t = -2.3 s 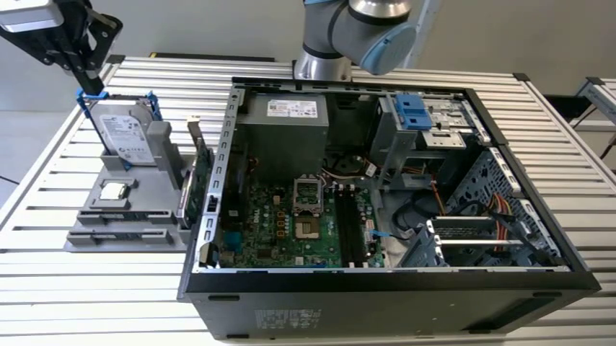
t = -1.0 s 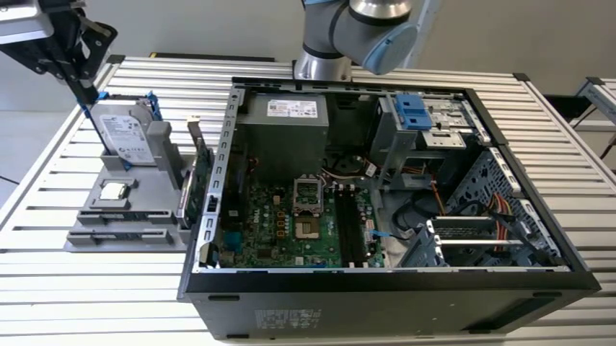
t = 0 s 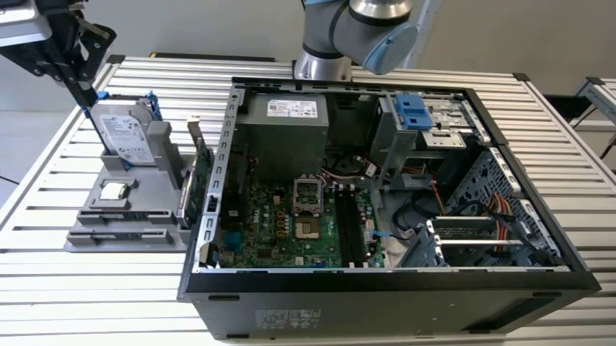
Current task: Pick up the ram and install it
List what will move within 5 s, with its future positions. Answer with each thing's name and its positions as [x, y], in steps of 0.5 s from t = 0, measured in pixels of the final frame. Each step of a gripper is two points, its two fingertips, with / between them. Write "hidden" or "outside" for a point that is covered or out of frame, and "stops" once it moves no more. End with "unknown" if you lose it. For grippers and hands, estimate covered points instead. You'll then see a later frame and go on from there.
gripper: [89, 102]/[89, 102] [89, 103]/[89, 103] [88, 105]/[88, 105] [87, 107]/[87, 107] [86, 109]/[86, 109] [85, 112]/[85, 112] [83, 114]/[83, 114] [82, 116]/[82, 116] [81, 118]/[81, 118] [78, 121]/[78, 121] [77, 124]/[77, 124]

